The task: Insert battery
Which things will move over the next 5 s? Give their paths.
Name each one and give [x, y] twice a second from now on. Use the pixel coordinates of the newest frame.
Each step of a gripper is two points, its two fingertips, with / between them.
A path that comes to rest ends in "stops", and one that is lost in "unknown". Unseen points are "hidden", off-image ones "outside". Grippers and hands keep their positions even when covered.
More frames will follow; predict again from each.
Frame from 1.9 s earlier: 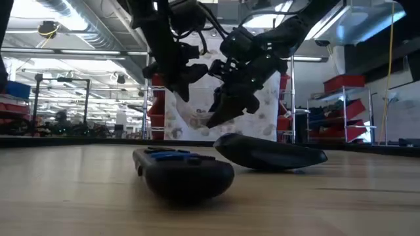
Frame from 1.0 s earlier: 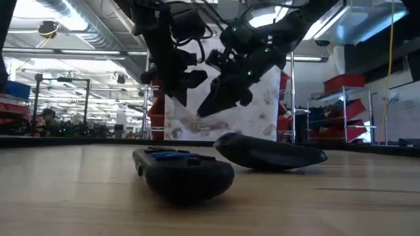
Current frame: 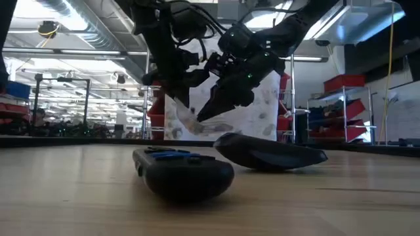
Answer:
clear plastic container: [207, 120] [208, 116] [211, 117] [208, 114] [208, 113] [209, 116] [208, 116] [201, 123] [193, 131] [190, 135] [188, 137]
silver battery: [213, 127] [215, 122] [216, 125] [215, 122] [216, 121] [214, 128] [216, 145] hidden hidden hidden hidden
left gripper: [187, 108]/[189, 107] [189, 104]/[191, 102] [192, 105]/[194, 104] [188, 99]/[191, 98] [188, 98]/[191, 97] [189, 100]/[192, 99] [189, 102]/[191, 101] [182, 110]/[184, 109] [174, 121]/[176, 120] [169, 116]/[174, 113] [164, 101]/[173, 97]
right gripper: [199, 122]/[197, 118] [203, 114]/[200, 110] [206, 115]/[203, 111] [209, 115]/[203, 112] [208, 115]/[203, 109] [212, 127]/[210, 117] [214, 130]/[212, 119] [214, 111]/[210, 106] [240, 97]/[235, 87] [295, 102]/[278, 86] [358, 114]/[321, 96]

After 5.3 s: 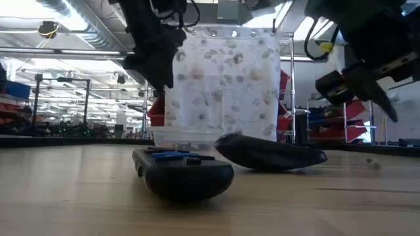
silver battery: [373, 163] [374, 163] [358, 163] hidden hidden hidden hidden hidden [303, 92] [281, 89] [261, 122]
left gripper: [161, 92]/[172, 87] [158, 81]/[169, 75] [152, 71]/[163, 63] [155, 71]/[165, 64] [153, 70]/[164, 62] [151, 69]/[161, 60] [149, 69]/[159, 60] [149, 69]/[158, 60] [150, 69]/[159, 60] [155, 65]/[163, 52] [165, 98]/[172, 81]
right gripper: [396, 121]/[348, 102] [399, 147]/[364, 148] [365, 164]/[348, 162] [312, 147]/[305, 139] [304, 150]/[297, 145] [308, 156]/[300, 149] [311, 160]/[302, 153] [310, 161]/[303, 155] [310, 123]/[305, 116] [292, 93]/[287, 86] [271, 124]/[267, 117]

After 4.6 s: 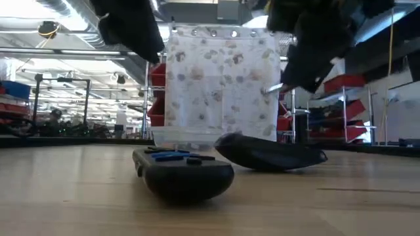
silver battery: [274, 88] [258, 130] [259, 134] hidden [264, 121] hidden hidden hidden hidden hidden hidden
black remote with open battery compartment: [269, 153] [269, 153] [266, 151] [267, 148] [278, 152] [272, 150] [269, 149] [266, 148] [256, 148] [251, 147] [251, 147]
left gripper: [156, 64]/[163, 49] [167, 107]/[174, 89] [190, 138]/[201, 123] [211, 155]/[222, 146] [205, 155]/[215, 144] [222, 147]/[232, 131] [223, 149]/[233, 136] [224, 151]/[233, 140] [218, 127]/[228, 113] [217, 122]/[226, 109] [218, 131]/[225, 121]
right gripper: [286, 91]/[281, 85] [268, 132]/[263, 125] [267, 135]/[261, 129] [261, 139]/[255, 134] [274, 120]/[267, 115] [277, 143]/[270, 140] [269, 142]/[262, 139] [261, 142]/[254, 138] [247, 139]/[240, 135] [240, 138]/[234, 134] [237, 138]/[231, 134]

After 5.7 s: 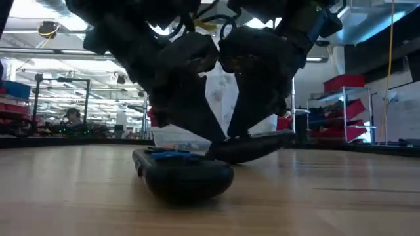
black remote with open battery compartment: [249, 147] [247, 148] [245, 149] [245, 150] [240, 149] [238, 149] [239, 149] stops
left gripper: [219, 144]/[225, 138] [217, 144]/[222, 138] [214, 138]/[219, 132] [211, 124]/[217, 118] [203, 135]/[210, 131] [194, 141]/[202, 136] [188, 144]/[196, 138] [192, 149]/[199, 143] stops
right gripper: [233, 138]/[228, 134] [233, 135]/[228, 130] [239, 130]/[234, 126] [254, 125]/[248, 121] [251, 138]/[245, 133] [251, 140]/[246, 136] [251, 136]/[245, 133] [246, 135]/[240, 131] [246, 136]/[240, 133] stops

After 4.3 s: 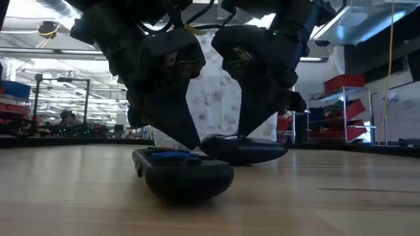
black remote with open battery compartment: [243, 150] [242, 150] [242, 150] [245, 150] [244, 150] [244, 150] [243, 150] [240, 150] [238, 150] [236, 150] [234, 149]
left gripper: [193, 149]/[200, 144] [194, 149]/[201, 143] [194, 148]/[201, 143] [193, 150]/[200, 144] [194, 153]/[202, 148] [195, 156]/[203, 152] [195, 157]/[203, 154] [189, 153]/[196, 149] [182, 148]/[189, 144] [180, 145]/[186, 139] [182, 143]/[190, 137]
right gripper: [243, 138]/[238, 134] [245, 138]/[239, 134] [247, 137]/[241, 134] [252, 135]/[246, 131] [255, 132]/[248, 128] [257, 129]/[250, 125] [258, 128]/[251, 124] [255, 133]/[249, 129] [253, 139]/[246, 135] [256, 144]/[249, 140] [267, 149]/[260, 146]

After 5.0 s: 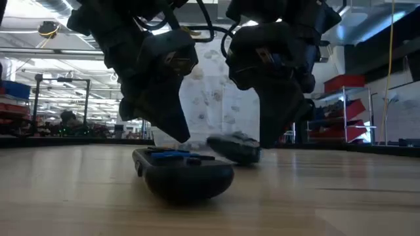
silver battery: [238, 136] [224, 137] [217, 136] [222, 137] [226, 136] [224, 136] [219, 137] [216, 137] [218, 137] stops
black remote with open battery compartment: [234, 149] [231, 149] [228, 146] [226, 148] [223, 149] [222, 149] [223, 149] stops
left gripper: [182, 143]/[190, 137] [183, 142]/[190, 136] [182, 153]/[188, 149] [177, 152]/[182, 148] [172, 150]/[177, 147] [168, 148]/[174, 144] [169, 147]/[175, 142] [167, 147]/[174, 141] [176, 130]/[182, 126] [194, 114]/[204, 113] [198, 130]/[216, 125]
right gripper: [267, 149]/[260, 146] [257, 124]/[252, 121] [234, 131]/[228, 127] [234, 132]/[227, 128] [238, 138]/[232, 134] [245, 143]/[239, 138] [244, 133]/[238, 129] [246, 123]/[239, 120] [253, 135]/[243, 124] [251, 140]/[242, 132] [261, 130]/[254, 125]

